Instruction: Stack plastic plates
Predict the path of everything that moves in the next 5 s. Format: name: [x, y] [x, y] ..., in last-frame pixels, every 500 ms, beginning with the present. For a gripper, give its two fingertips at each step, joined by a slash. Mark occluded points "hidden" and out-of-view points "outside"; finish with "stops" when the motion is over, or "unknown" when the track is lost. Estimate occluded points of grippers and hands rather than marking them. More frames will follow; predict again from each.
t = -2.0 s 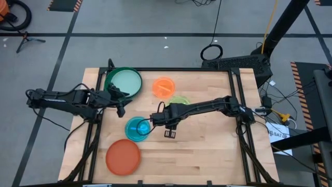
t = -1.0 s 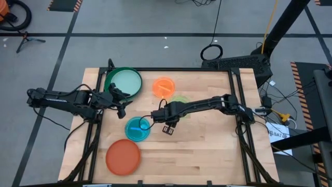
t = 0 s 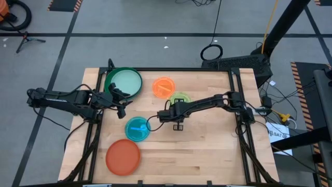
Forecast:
red-brown plastic plate: [123, 157] [123, 157] [123, 157] [123, 157] [123, 157] [123, 157] [123, 157] [123, 159] [125, 150] [129, 105] [127, 86]
robot's left gripper: [130, 95]/[133, 101] [130, 95]/[133, 101] [129, 106]/[131, 112] [120, 134]/[121, 140] [118, 138]/[118, 145] [118, 138]/[120, 144] [119, 139]/[120, 143] [119, 142]/[119, 142] [124, 132]/[124, 132] [117, 90]/[117, 90] [116, 73]/[116, 73]
robot's right gripper: [178, 115]/[179, 112] [175, 112]/[175, 109] [165, 118]/[165, 115] [167, 122]/[166, 119] [169, 122]/[168, 119] [169, 126]/[169, 122] [169, 126]/[169, 122] [169, 126]/[169, 122] [181, 124]/[180, 121] [183, 125]/[183, 122] [181, 125]/[180, 121]

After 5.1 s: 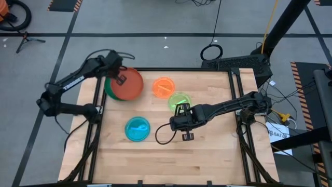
translucent green plate: [179, 102] [179, 102] [179, 102] [179, 102] [179, 102] [179, 102] [179, 102] [179, 102] [177, 101] [165, 89] [153, 84]
robot's left gripper: [116, 72]/[116, 73] [113, 71]/[114, 72] [115, 72]/[116, 74] [125, 80]/[127, 82] [131, 94]/[132, 96] [131, 98]/[131, 100] [131, 97]/[132, 99] [131, 97]/[131, 99] [131, 97]/[131, 99] [131, 95]/[132, 97] [126, 91]/[126, 94]
robot's right gripper: [181, 125]/[180, 121] [181, 125]/[180, 121] [178, 125]/[178, 121] [169, 122]/[169, 118] [168, 116]/[169, 113] [172, 114]/[172, 111] [177, 115]/[178, 112] [178, 114]/[179, 112] [177, 111]/[177, 111] [163, 100]/[163, 100] [148, 92]/[148, 92]

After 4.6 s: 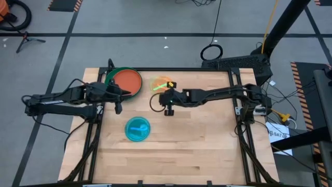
translucent green plate: [162, 86] [151, 83] [140, 81] [134, 81] [134, 85] [132, 85] [130, 85] [128, 84] stops
robot's left gripper: [131, 93]/[132, 95] [124, 91]/[125, 93] [121, 90]/[121, 93] [121, 91]/[121, 93] [121, 91]/[121, 94] [121, 91]/[121, 94] [121, 91]/[121, 94] [121, 92]/[121, 95] [123, 94]/[124, 96] [133, 96]/[134, 98] [141, 98]/[142, 101]
robot's right gripper: [161, 97]/[161, 97] [145, 91]/[145, 91] [136, 90]/[136, 90] [136, 90]/[136, 90] [136, 91]/[136, 89] [136, 91]/[136, 89] [135, 91]/[135, 86] [142, 91]/[144, 86] [162, 102]/[163, 97] [172, 106]/[172, 101] [171, 95]/[172, 90]

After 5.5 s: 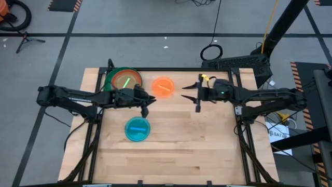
translucent orange plate: [163, 87] [163, 87] [163, 87] [163, 87] [163, 87] [163, 87] [163, 87] [169, 87] [162, 82] [142, 76] [124, 76]
robot's left gripper: [155, 98]/[156, 100] [163, 96]/[164, 99] [165, 92]/[166, 94] [165, 94]/[166, 98] [165, 94]/[167, 101] [165, 94]/[166, 100] [167, 98]/[167, 99] [171, 96]/[171, 96] [165, 92]/[165, 92] [148, 83]/[148, 83] [127, 86]/[127, 86]
robot's right gripper: [181, 94]/[182, 88] [188, 97]/[188, 91] [188, 98]/[189, 92] [188, 98]/[189, 92] [188, 98]/[189, 92] [188, 98]/[189, 92] [188, 98]/[189, 91] [189, 98]/[189, 92] [189, 104]/[189, 98] [189, 109]/[189, 103] [189, 108]/[189, 102]

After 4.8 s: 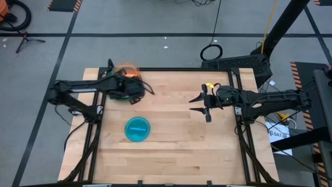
translucent orange plate: [127, 74] [120, 79] [123, 81] [126, 83] stops
robot's left gripper: [133, 83]/[133, 83] [122, 90]/[123, 90] [124, 90]/[124, 90] [127, 85]/[127, 85] [128, 88]/[130, 89] [135, 112]/[136, 114] [129, 122]/[130, 124] [130, 121]/[130, 122] [129, 118]/[131, 123] stops

